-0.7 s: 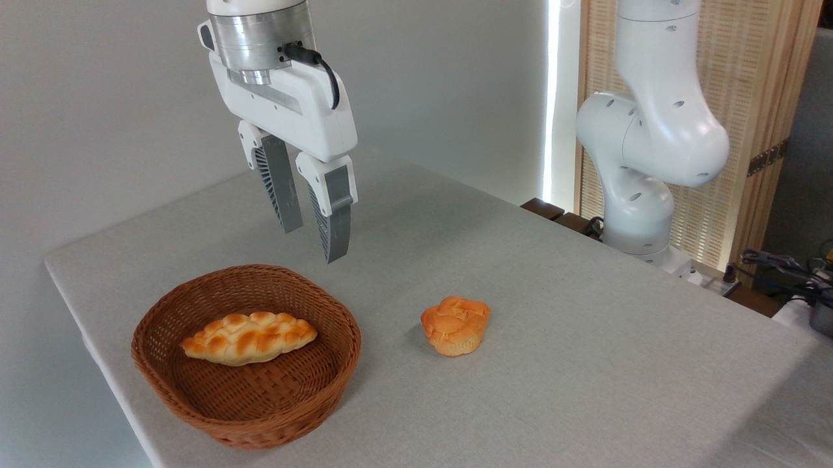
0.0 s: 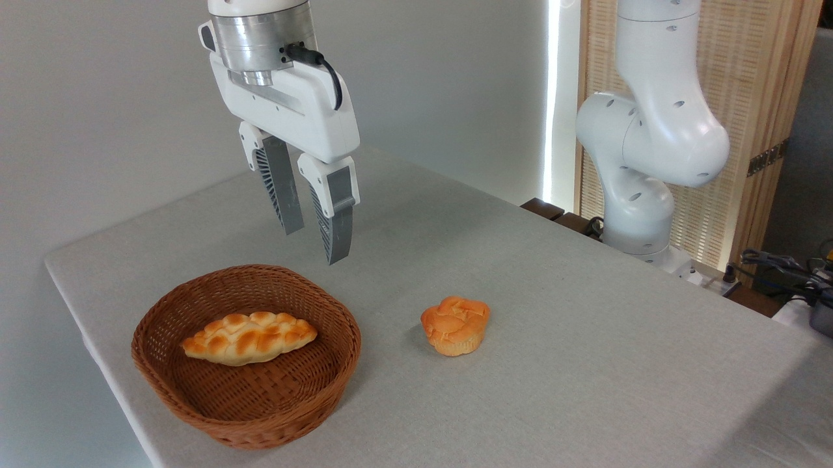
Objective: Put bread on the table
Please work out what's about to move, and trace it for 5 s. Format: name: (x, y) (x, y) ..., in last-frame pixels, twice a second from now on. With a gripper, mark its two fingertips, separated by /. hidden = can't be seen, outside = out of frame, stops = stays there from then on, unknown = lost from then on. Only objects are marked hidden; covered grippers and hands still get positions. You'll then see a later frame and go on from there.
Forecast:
long braided bread: (249, 338) (249, 338) (249, 338) (249, 338) (249, 339) (249, 339) (249, 338) (294, 308) (339, 278) (384, 248) (376, 264)
robot gripper: (295, 230)/(337, 260) (277, 257)/(312, 289) (258, 283)/(287, 318) (239, 309)/(262, 347) (246, 316)/(264, 352) (247, 321)/(263, 360) (252, 333)/(259, 348) (293, 302)/(305, 317) (334, 271)/(351, 285) (375, 241)/(397, 254) (357, 249)/(388, 265)

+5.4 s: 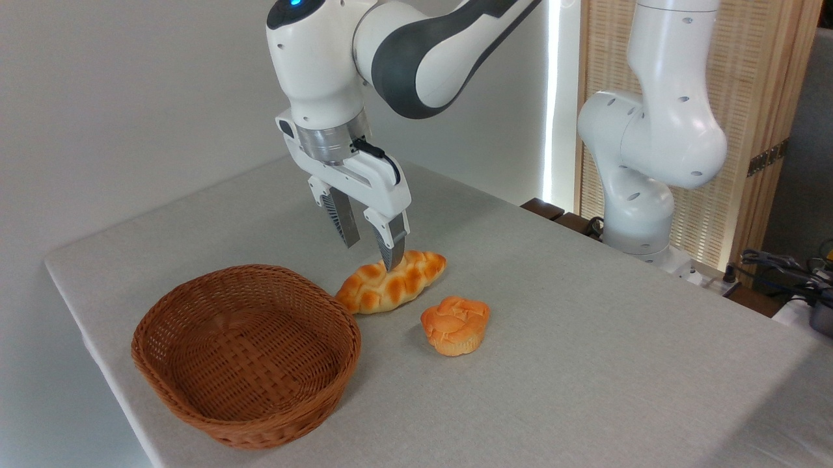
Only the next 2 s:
robot gripper: (353, 244)/(393, 268) (311, 222)/(346, 252) (292, 229)/(333, 260) (301, 227)/(341, 259) (308, 217)/(350, 248)

